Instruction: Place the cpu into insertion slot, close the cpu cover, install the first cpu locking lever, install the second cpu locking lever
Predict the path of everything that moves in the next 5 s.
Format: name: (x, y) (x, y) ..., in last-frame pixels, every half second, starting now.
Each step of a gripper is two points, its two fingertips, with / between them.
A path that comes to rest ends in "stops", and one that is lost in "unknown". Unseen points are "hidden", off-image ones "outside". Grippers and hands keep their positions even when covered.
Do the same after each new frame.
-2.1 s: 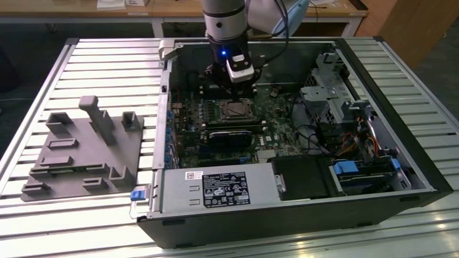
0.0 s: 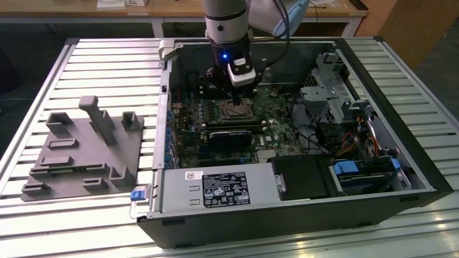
gripper: (238, 106)/(238, 106) (239, 109)/(239, 109) (239, 112)/(239, 112) (240, 114)/(240, 114) (240, 115)/(239, 115) (236, 116)/(235, 116) (235, 117)/(235, 117) (235, 117)/(235, 117) (234, 117)/(234, 117) stops

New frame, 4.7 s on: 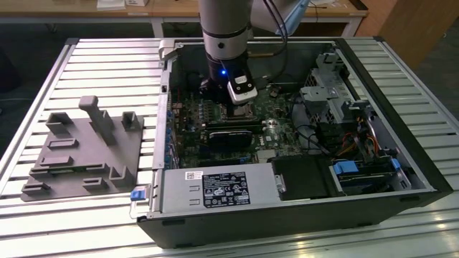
gripper: (232, 118)/(232, 118) (231, 120)/(231, 119) (229, 120)/(229, 120) (229, 120)/(229, 120) (229, 120)/(229, 120) (229, 121)/(229, 121) (229, 121)/(229, 121) (228, 121)/(228, 121) (226, 122)/(225, 122) stops

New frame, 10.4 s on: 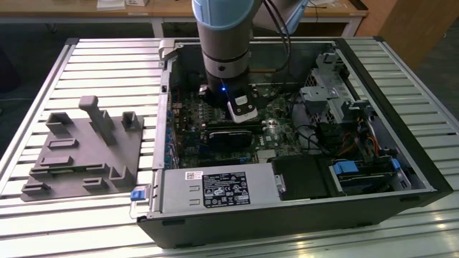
gripper: (231, 118)/(231, 118) (235, 119)/(235, 118) (237, 118)/(237, 118) (239, 117)/(239, 117) (239, 115)/(239, 115) (239, 114)/(239, 114) (239, 113)/(239, 113) (239, 111)/(239, 111) stops

